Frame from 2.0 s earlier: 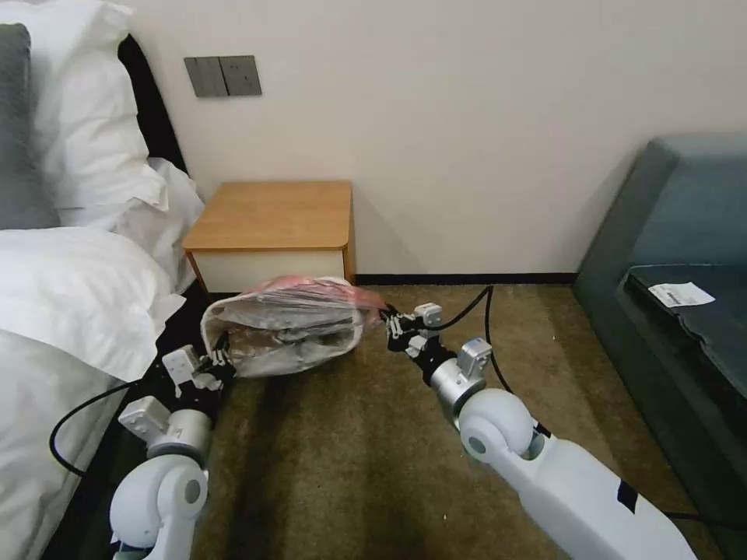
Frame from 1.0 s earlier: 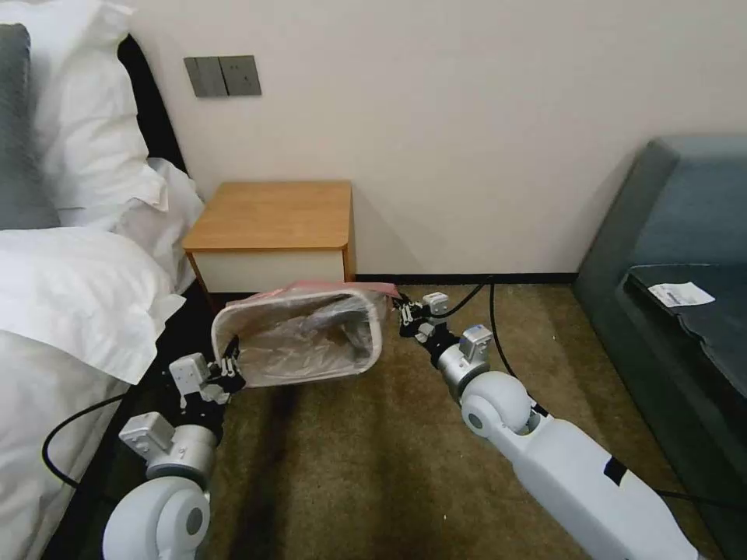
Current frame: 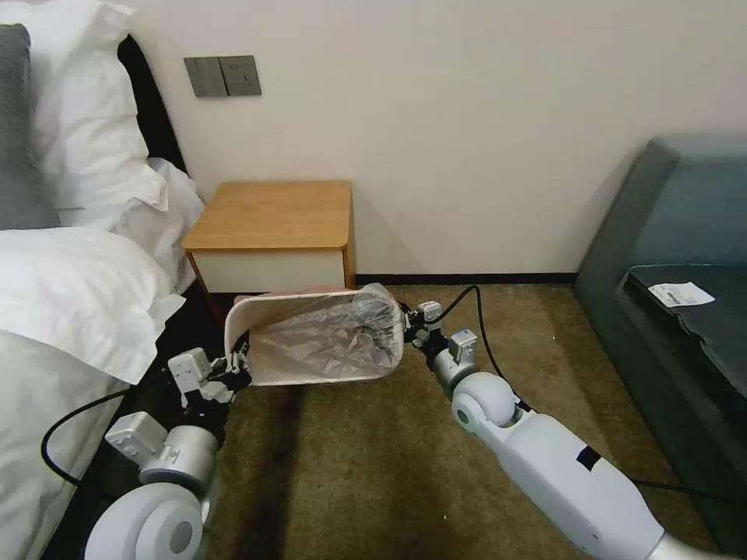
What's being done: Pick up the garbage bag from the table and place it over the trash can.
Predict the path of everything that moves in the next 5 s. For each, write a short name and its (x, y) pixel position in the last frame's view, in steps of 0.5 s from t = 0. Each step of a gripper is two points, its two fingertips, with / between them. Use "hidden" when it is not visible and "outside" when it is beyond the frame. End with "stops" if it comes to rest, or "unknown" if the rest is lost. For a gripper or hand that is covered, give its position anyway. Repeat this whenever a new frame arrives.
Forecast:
white rectangular trash can: (314, 337) (310, 338) (282, 312) (284, 333) (290, 338) (298, 343) stops
translucent pink garbage bag: (315, 335) (313, 337) (289, 310) (286, 331) (290, 338) (297, 342) stops
robot's left gripper: (243, 328)/(243, 328) (240, 326)/(240, 326) (223, 323)/(223, 323) (224, 333)/(224, 332) (229, 330)/(229, 330) (236, 332)/(236, 332) stops
robot's right gripper: (395, 302)/(395, 302) (393, 308)/(392, 308) (401, 309)/(381, 316) (425, 279)/(379, 297) (356, 313)/(308, 346) (315, 307)/(288, 348) (323, 303)/(294, 352) (313, 318)/(287, 367) (306, 329)/(294, 351) (308, 338)/(308, 338) (312, 341)/(312, 341)

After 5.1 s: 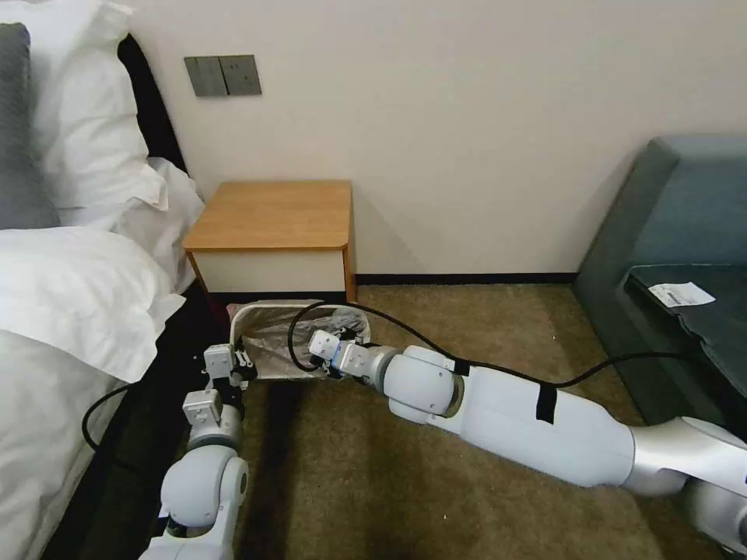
white rectangular trash can: (300, 341) (306, 340) (316, 346) (332, 349) (337, 350) (338, 349) (332, 349) (322, 349) (320, 356) (331, 375) (341, 394)
translucent pink garbage bag: (299, 341) (305, 339) (317, 345) (333, 348) (340, 351) (344, 350) (338, 350) (327, 349) (324, 356) (334, 373) (345, 391)
robot's left gripper: (238, 332)/(238, 332) (246, 327)/(247, 327) (259, 334)/(259, 334) (271, 335)/(271, 335) (271, 336)/(272, 336) (272, 335)/(272, 335) (258, 334)/(258, 334) (244, 330)/(244, 330) (265, 358)/(265, 357) (276, 385)/(277, 385) (289, 394)/(290, 394)
robot's right gripper: (313, 342)/(313, 342) (318, 338)/(318, 338) (315, 339)/(315, 339) (316, 343)/(316, 343) (317, 340)/(317, 340) (317, 340)/(317, 340) (312, 336)/(312, 337) (316, 341)/(316, 342) (393, 298)/(386, 310) (410, 260)/(374, 299) (397, 278)/(350, 324)

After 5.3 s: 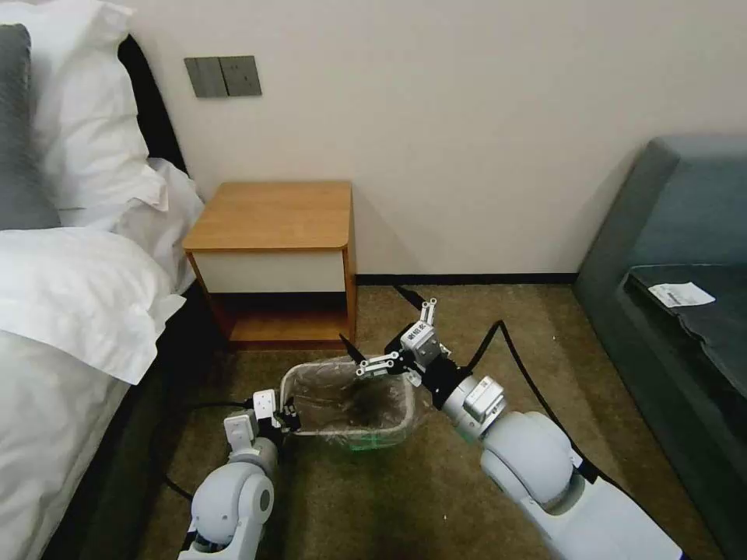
white rectangular trash can: (348, 405) (350, 403) (353, 407) (353, 412) (352, 424) (353, 419) (355, 403) (354, 382) stops
translucent pink garbage bag: (351, 401) (354, 399) (356, 404) (357, 407) (359, 420) (360, 416) (359, 400) (357, 372) (357, 378) (358, 367) (358, 367)
robot's left gripper: (292, 398)/(292, 398) (296, 400)/(296, 400) (288, 397)/(302, 395) (273, 396)/(312, 389) (268, 397)/(314, 389) (275, 386)/(320, 378) (277, 368)/(320, 358) (281, 366)/(323, 356) (279, 368)/(321, 359) (228, 320)/(276, 311) (219, 315)/(267, 309)
robot's right gripper: (390, 288)/(343, 329) (393, 282)/(344, 319) (394, 280)/(346, 317) (395, 278)/(346, 316) (393, 274)/(344, 312) (388, 276)/(339, 314) (385, 276)/(336, 314) (385, 273)/(336, 312) (383, 273)/(334, 312) (413, 268)/(358, 294) (448, 313)/(396, 321)

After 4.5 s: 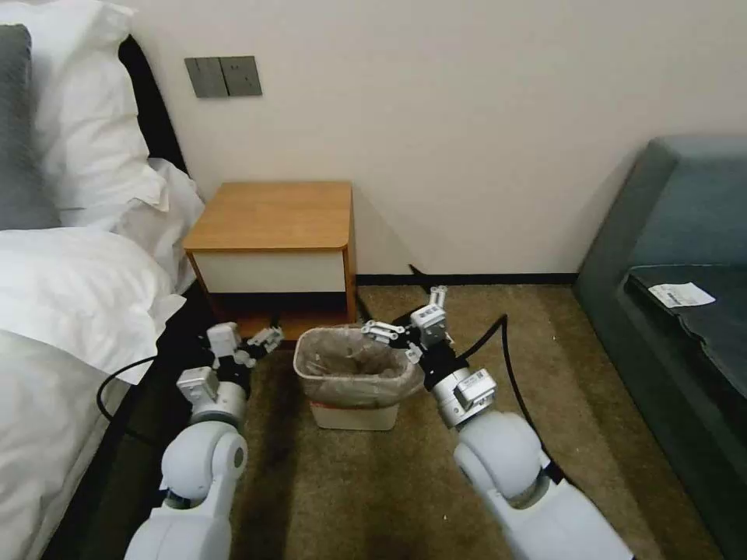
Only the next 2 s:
robot's left gripper: (228, 320)/(276, 311) (219, 315)/(267, 309) (227, 332)/(273, 327) stops
robot's right gripper: (413, 268)/(358, 294) (448, 313)/(396, 321) (453, 325)/(403, 332) stops

